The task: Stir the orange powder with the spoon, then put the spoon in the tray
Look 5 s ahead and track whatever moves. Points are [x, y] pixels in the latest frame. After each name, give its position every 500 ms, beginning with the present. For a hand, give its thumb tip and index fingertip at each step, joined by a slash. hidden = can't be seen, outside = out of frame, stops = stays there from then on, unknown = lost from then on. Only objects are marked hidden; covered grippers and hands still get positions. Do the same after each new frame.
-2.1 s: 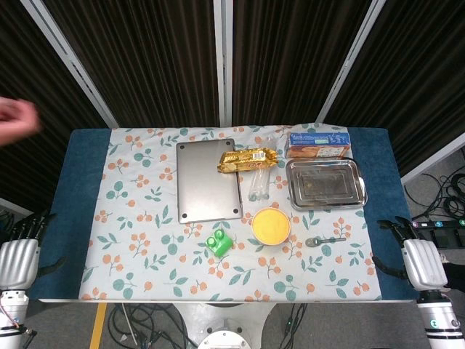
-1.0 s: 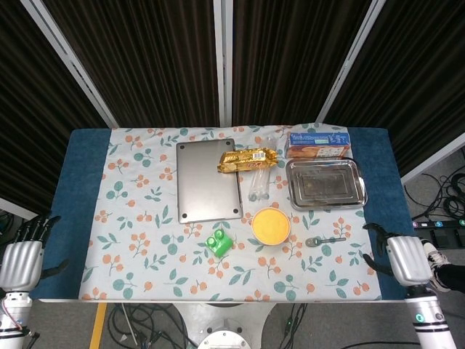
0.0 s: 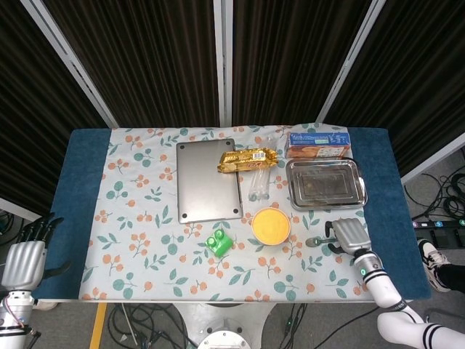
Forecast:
metal spoon: [324, 241] [324, 241] [313, 234] [284, 220] [273, 220] [273, 220] [273, 220] [274, 218] [278, 212] hidden hidden
left robot hand: [70, 262]/[63, 217] [71, 261]/[63, 218] [68, 262]/[60, 218] [65, 262]/[57, 219] [64, 264]/[55, 220] [64, 264]/[55, 220] [64, 265]/[55, 220] [63, 265]/[54, 221] stops
right robot hand: [328, 245]/[328, 236] [328, 243]/[327, 238] [317, 235]/[315, 230] [289, 220]/[287, 215] [281, 221]/[274, 209] [281, 221]/[274, 209] [280, 220]/[275, 213] [280, 218]/[276, 213] [280, 212]/[276, 208] [280, 206]/[274, 203] [275, 214]/[268, 211]

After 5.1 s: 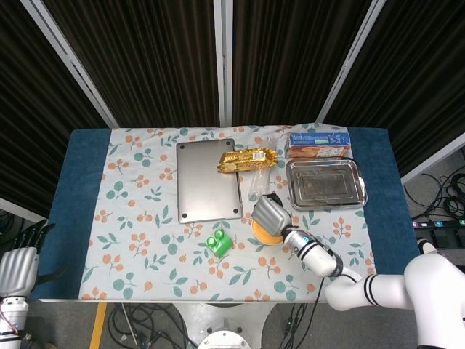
metal spoon: hidden hidden hidden hidden hidden [273, 207] [263, 213] [270, 207] [272, 203] [278, 205] [303, 195]
right robot hand: [274, 215]/[267, 212] [277, 211]/[271, 208] [274, 216]/[267, 213] [272, 220]/[265, 217] [273, 217]/[267, 215] [275, 211]/[270, 209] [268, 218]/[263, 215] [273, 212]/[268, 210] [275, 208]/[270, 206] [281, 207]/[275, 203] [307, 197]/[302, 192]

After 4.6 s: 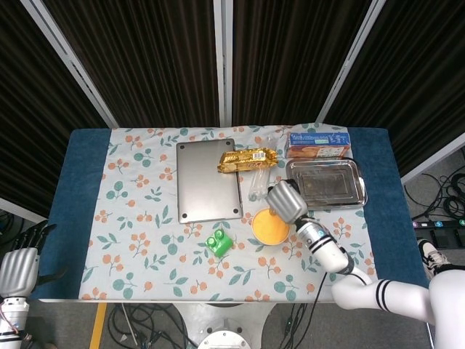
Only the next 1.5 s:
metal spoon: [280, 205] [309, 192] [322, 191] [323, 194]
right robot hand: [283, 206]/[277, 202] [313, 195]/[308, 189] [325, 194]/[321, 186] [334, 199]/[331, 185]

